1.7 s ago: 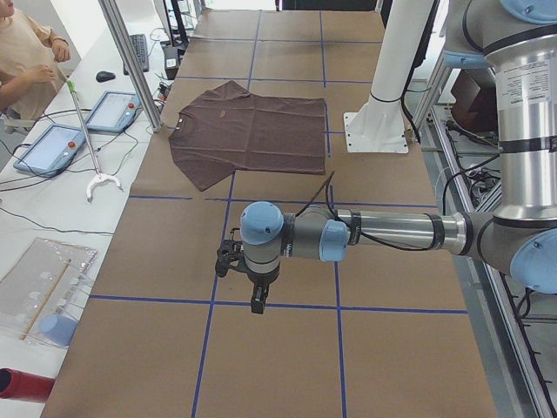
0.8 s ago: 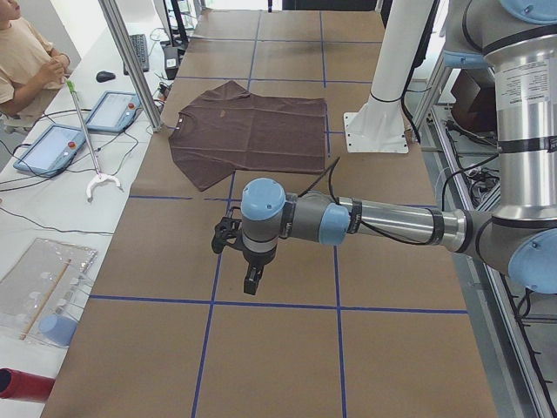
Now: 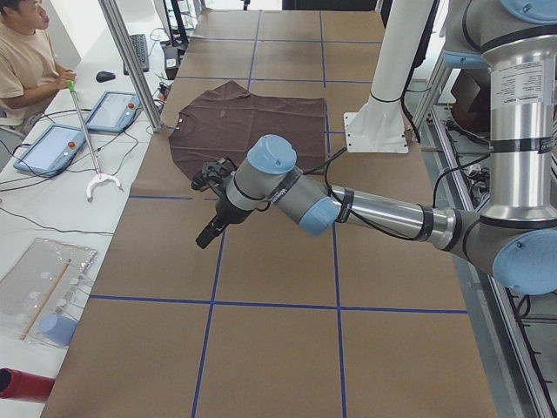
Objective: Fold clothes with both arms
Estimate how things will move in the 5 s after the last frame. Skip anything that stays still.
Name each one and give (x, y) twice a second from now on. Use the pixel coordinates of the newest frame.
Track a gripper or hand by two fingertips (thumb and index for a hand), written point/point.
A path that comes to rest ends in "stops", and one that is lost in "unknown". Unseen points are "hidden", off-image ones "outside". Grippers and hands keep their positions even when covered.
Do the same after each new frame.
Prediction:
human hand on the left: (72, 77)/(74, 82) (73, 72)/(75, 77) (73, 68)/(77, 73) stops
human hand on the right: (67, 72)/(74, 75) (66, 68)/(73, 72) (64, 65)/(71, 69) stops
robot's right gripper: (245, 10)/(242, 1) (237, 39)/(236, 30) (227, 62)/(228, 57) (227, 75)/(228, 71) (229, 81)/(230, 76) (230, 82)/(231, 77) (231, 83)/(232, 78) (231, 82)/(231, 81) (227, 82)/(227, 82) (223, 94)/(223, 94) (222, 100)/(222, 100)

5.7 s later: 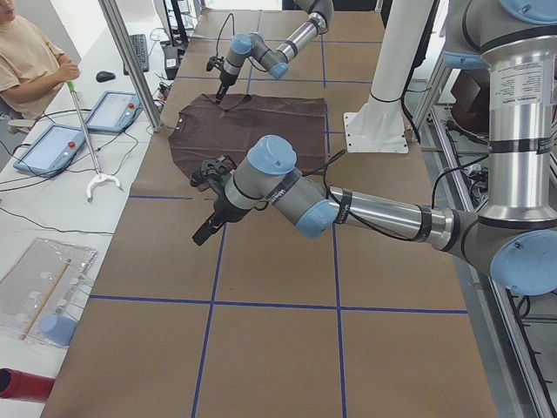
robot's left gripper: (197, 241)/(219, 221) (192, 225)/(213, 206) (190, 197)/(207, 177) (194, 182)/(201, 165) (193, 186)/(196, 175) (197, 189)/(199, 179) (202, 191)/(204, 182) (202, 192)/(203, 184) (203, 192)/(204, 185) (203, 186)/(203, 185) (201, 165)/(201, 164)
robot's right gripper: (217, 103)/(220, 99) (206, 87)/(211, 78) (208, 51)/(210, 44) (217, 35)/(217, 28) (219, 34)/(220, 28) stops

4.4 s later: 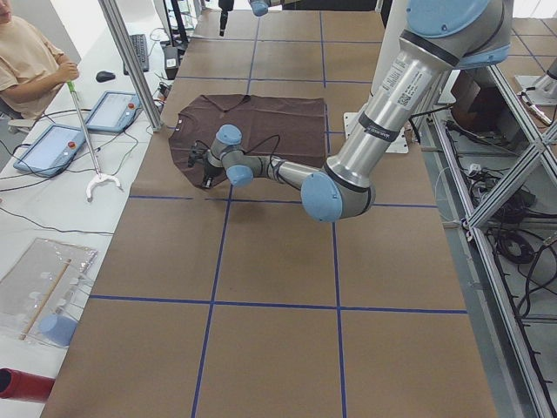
robot's left gripper: (203, 187)/(203, 187) (201, 168)/(201, 167) (207, 148)/(207, 148) (208, 148)/(209, 147) (215, 145)/(218, 133) (246, 142)/(250, 125) (291, 146)/(291, 129) (315, 161)/(312, 149) (320, 170)/(317, 160) (321, 174)/(318, 165) (320, 175)/(318, 167)
robot's right gripper: (222, 35)/(223, 28) (222, 35)/(223, 28) (222, 36)/(223, 29) (222, 37)/(223, 30) (225, 49)/(228, 42) (259, 69)/(263, 63) (300, 79)/(304, 74) (312, 79)/(316, 74) stops

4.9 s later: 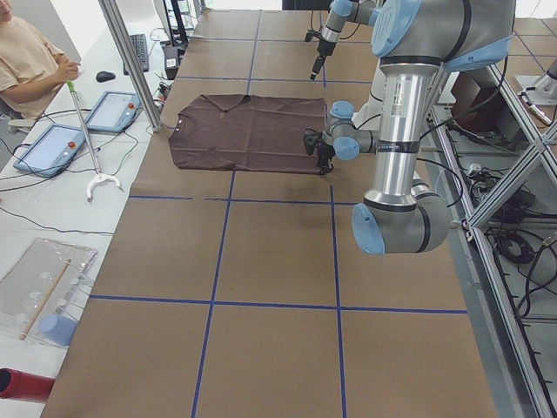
robot's left gripper: (321, 175)/(318, 167) (320, 170)/(319, 170) (320, 163)/(320, 163) (319, 158)/(319, 157) (320, 155)/(320, 154) (320, 154)/(320, 154) (319, 153)/(319, 153) (319, 152)/(319, 152) (320, 151)/(319, 151) (330, 131)/(330, 131) (338, 111)/(338, 111)
robot's right gripper: (312, 79)/(316, 73) (312, 79)/(316, 73) (314, 85)/(318, 80) (321, 94)/(325, 89) (322, 99)/(325, 93) (319, 100)/(322, 94) (318, 100)/(321, 95) (318, 101)/(321, 97) (318, 99)/(318, 99) (321, 79)/(321, 79) (327, 59)/(327, 59)

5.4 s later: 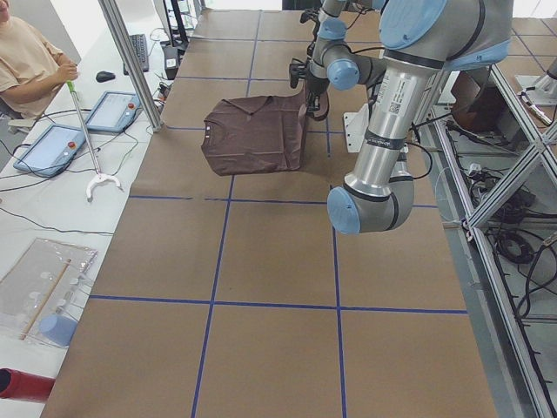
dark brown T-shirt: (258, 133) (254, 133) (250, 133) (247, 133) stops
human hand on the left: (74, 65)/(78, 71) (74, 66)/(79, 71) (75, 66)/(79, 71) (75, 66)/(79, 71) (75, 66)/(79, 71) (75, 66)/(79, 71) (75, 66)/(79, 71) (74, 65)/(78, 70) (55, 50)/(56, 51) (36, 35)/(35, 33) (17, 20)/(13, 15)
human hand on the right: (63, 62)/(71, 66) (63, 62)/(71, 66) (63, 62)/(71, 67) (63, 63)/(71, 67) (63, 63)/(71, 67) (63, 63)/(71, 67) (63, 63)/(71, 67) (63, 63)/(70, 67) (64, 66)/(70, 71) (66, 70)/(69, 75) (67, 73)/(68, 79)
robot's left gripper: (308, 115)/(308, 115) (262, 125)/(262, 124) (233, 145)/(233, 145) (225, 157)/(225, 157) (223, 167)/(223, 167) (225, 168)/(227, 160) (244, 163)/(249, 147) (277, 165)/(277, 153) (283, 168)/(282, 158) (283, 171)/(282, 161) (283, 170)/(282, 163)
robot's right gripper: (307, 61)/(308, 61) (274, 61)/(274, 61) (245, 75)/(245, 75) (229, 87)/(229, 87) (228, 91)/(228, 90) (226, 92)/(229, 89) (226, 86)/(232, 76) stops

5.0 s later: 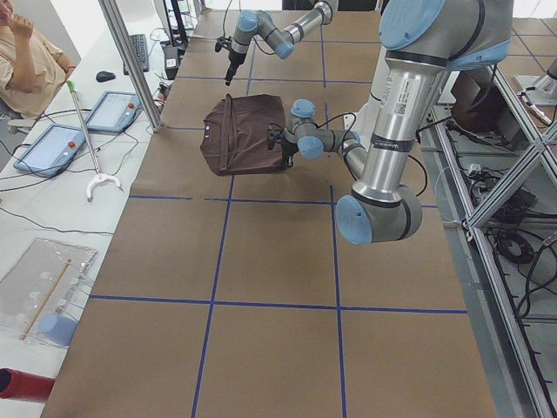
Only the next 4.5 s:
dark brown T-shirt: (245, 136) (245, 136) (236, 142) (225, 149) (214, 156) stops
human hand on the left: (17, 20)/(13, 15) (17, 21)/(13, 16) (17, 21)/(13, 16) (17, 21)/(13, 16) (17, 22)/(13, 16) (15, 23)/(12, 17) (14, 23)/(11, 18) (13, 24)/(10, 19) (12, 25)/(10, 21) (17, 31)/(23, 36)
human hand on the right: (67, 73)/(68, 79) (67, 73)/(68, 79) (67, 73)/(68, 79) (67, 73)/(68, 79) (67, 73)/(68, 79) (67, 73)/(68, 79) (67, 73)/(67, 79) (64, 74)/(65, 80) (61, 75)/(64, 82) (55, 78)/(61, 84)
robot's left gripper: (283, 171)/(282, 163) (282, 167)/(282, 166) (245, 182)/(245, 182) (188, 190)/(188, 189) (167, 189)/(170, 184) (170, 189)/(180, 173) stops
robot's right gripper: (228, 84)/(233, 74) (228, 84)/(233, 74) (228, 84)/(233, 74) (228, 84)/(233, 74) (229, 87)/(235, 78) (232, 102)/(238, 93) (236, 117)/(241, 108) (241, 120)/(244, 114) (243, 121)/(245, 115) (245, 123)/(247, 118)

